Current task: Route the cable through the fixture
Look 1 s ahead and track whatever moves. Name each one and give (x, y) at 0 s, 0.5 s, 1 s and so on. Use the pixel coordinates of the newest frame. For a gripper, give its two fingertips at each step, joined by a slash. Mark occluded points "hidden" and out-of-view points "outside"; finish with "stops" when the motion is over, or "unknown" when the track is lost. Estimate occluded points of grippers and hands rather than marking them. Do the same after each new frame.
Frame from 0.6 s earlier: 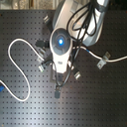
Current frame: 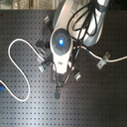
robot's right gripper: (62, 51)/(62, 50) (62, 52)/(63, 50) (65, 52)/(65, 50)

